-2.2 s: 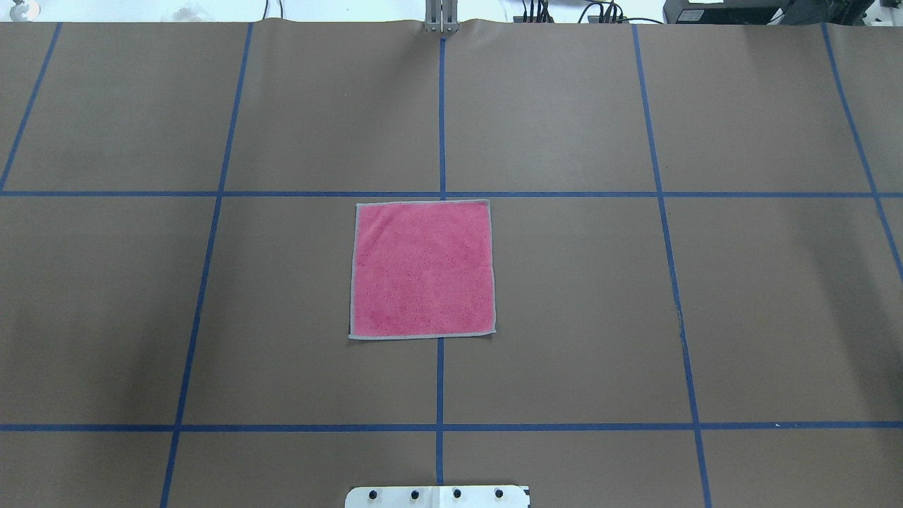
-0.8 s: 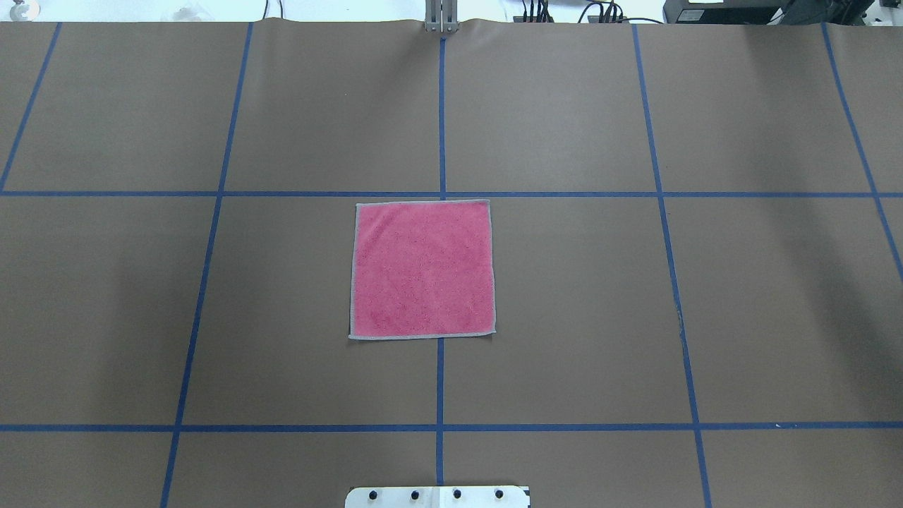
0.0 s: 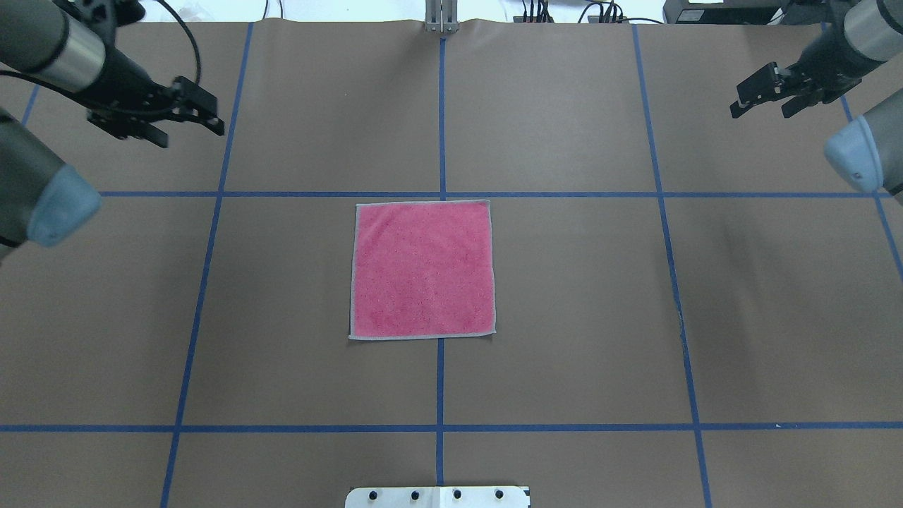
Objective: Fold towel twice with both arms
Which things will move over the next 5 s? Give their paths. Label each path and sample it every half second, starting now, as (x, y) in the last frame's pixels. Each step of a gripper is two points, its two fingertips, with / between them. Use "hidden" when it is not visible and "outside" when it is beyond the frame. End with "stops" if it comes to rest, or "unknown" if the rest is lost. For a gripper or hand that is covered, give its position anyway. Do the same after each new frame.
robot's left gripper: (176, 148)/(227, 136) (294, 238)/(340, 216) (340, 308)/(386, 285) (345, 329)/(390, 308) (347, 333)/(388, 314) (348, 333)/(387, 315) (350, 332)/(384, 317) (350, 333)/(382, 318) (354, 332)/(380, 320) (358, 330)/(377, 322) (369, 326)/(369, 326)
robot's right gripper: (731, 114)/(780, 114) (650, 141)/(698, 155) (598, 192)/(646, 204) (587, 202)/(635, 214) stops

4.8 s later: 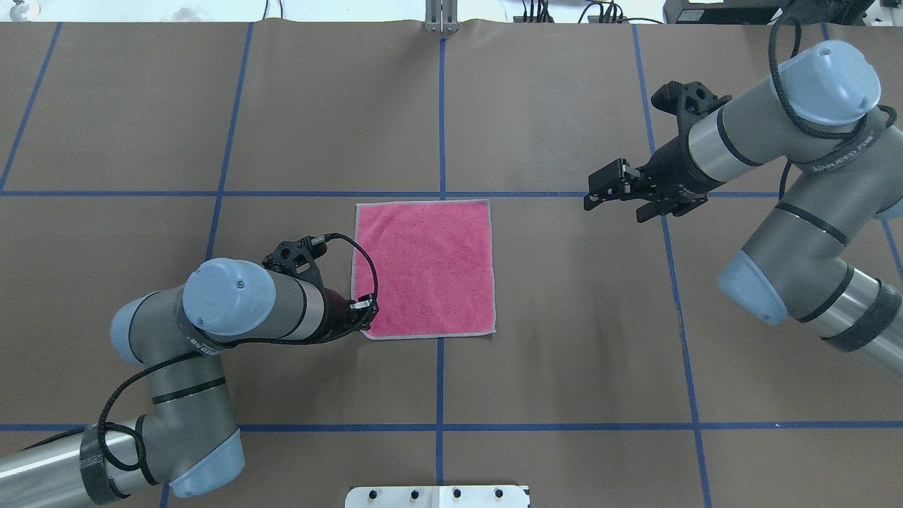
robot's right gripper: (587, 206)/(635, 217) (574, 216)/(623, 227) (511, 251)/(562, 262) (482, 289)/(532, 298) (471, 304)/(521, 312) (470, 314)/(516, 322) (472, 320)/(512, 327) (477, 322)/(505, 327) (481, 323)/(504, 327) (481, 323)/(501, 326) (488, 323)/(490, 324)

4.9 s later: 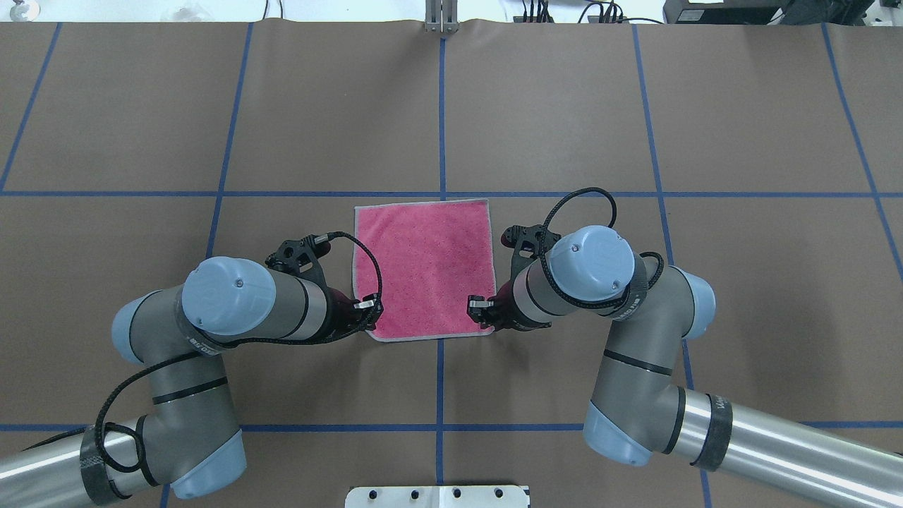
pink and grey towel: (426, 271) (427, 273) (428, 276) (429, 276) (429, 267) (429, 258) (430, 251) (429, 244) stops
robot's left gripper: (373, 326)/(373, 326) (373, 326)/(374, 326) (375, 325)/(376, 325) (378, 325)/(378, 325) (380, 315)/(380, 315) (369, 282)/(369, 282) (378, 249)/(378, 249) (373, 233)/(373, 233) stops
robot's right gripper: (485, 323)/(492, 324) (487, 322)/(487, 322) (486, 322)/(486, 322) (492, 327)/(492, 327) (497, 305)/(497, 305) (501, 273)/(501, 273) (502, 246)/(502, 246) (491, 228)/(491, 228) (495, 216)/(495, 216) stops

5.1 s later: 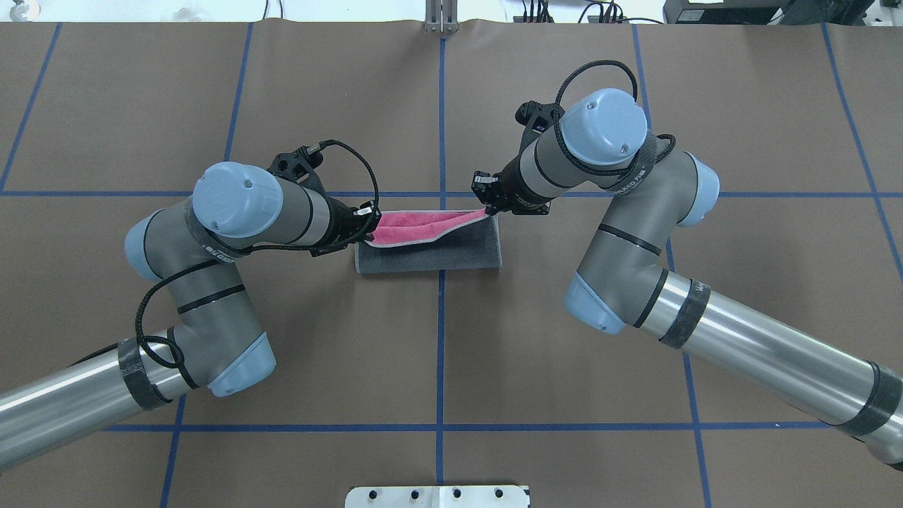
pink and grey towel: (427, 241) (427, 240) (427, 238) (427, 238) (427, 238) (427, 238) (427, 238) (427, 246) (427, 256) (425, 295) (402, 339)
robot's left gripper: (370, 237)/(370, 237) (372, 231)/(373, 231) (346, 230)/(380, 209) (335, 218)/(377, 190) (327, 206)/(369, 177) (326, 205)/(368, 176) (325, 206)/(367, 177) (323, 204)/(365, 175) (319, 198)/(361, 169) (315, 196)/(357, 167) (310, 197)/(352, 169)
robot's right gripper: (490, 210)/(490, 210) (486, 207)/(488, 207) (478, 180)/(520, 196) (478, 191)/(525, 212) (478, 228)/(524, 250) (473, 250)/(514, 267) (481, 257)/(504, 267) (492, 258)/(493, 258) (485, 280)/(486, 281) (445, 342)/(446, 342) (393, 384)/(394, 384)

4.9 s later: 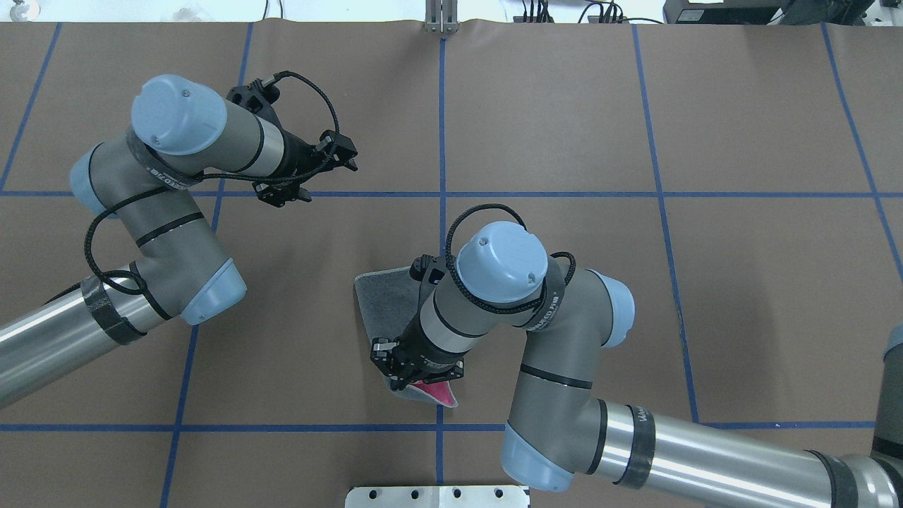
robot's left gripper: (311, 197)/(353, 169) (308, 199)/(350, 172) (315, 212)/(358, 184) (329, 242)/(372, 211) (368, 309)/(411, 279) (383, 351)/(427, 323) (377, 354)/(422, 326) (371, 346)/(415, 320) (339, 360)/(385, 333) (349, 392)/(396, 364) (362, 415)/(407, 389)
robot's right gripper: (400, 382)/(401, 382) (370, 379)/(394, 383) (396, 308)/(450, 326) (490, 224)/(540, 247) (544, 180)/(592, 199) (550, 175)/(598, 193) stops

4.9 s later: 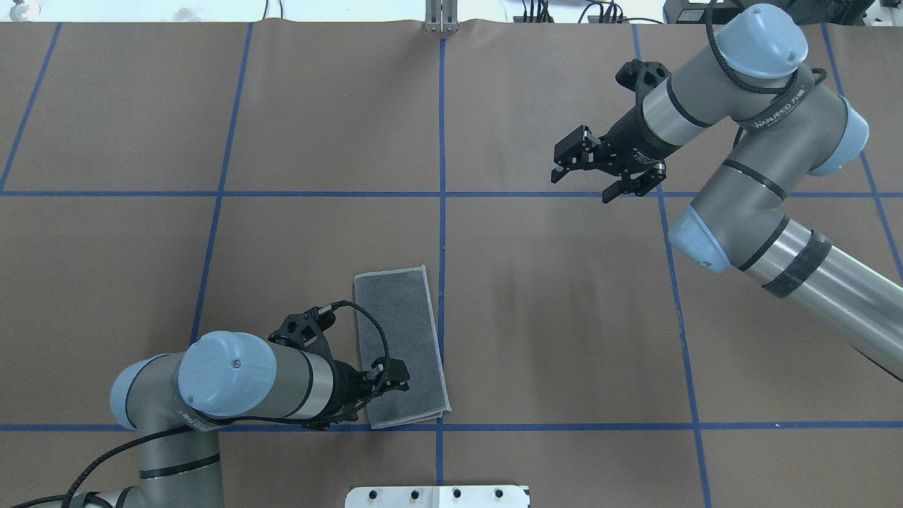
pink and grey towel: (401, 347) (401, 347) (401, 347) (401, 347) (401, 347) (401, 343) (396, 322) (394, 303) (393, 294) (391, 285) (390, 279)
robot's left gripper: (360, 413)/(406, 386) (368, 424)/(410, 400) (368, 425)/(408, 402) (380, 420)/(400, 408) (394, 414)/(395, 413) (396, 393)/(397, 392) (381, 338)/(382, 338) (398, 296)/(398, 295) (395, 277)/(396, 277) (389, 265)/(390, 265) (386, 258)/(386, 258)

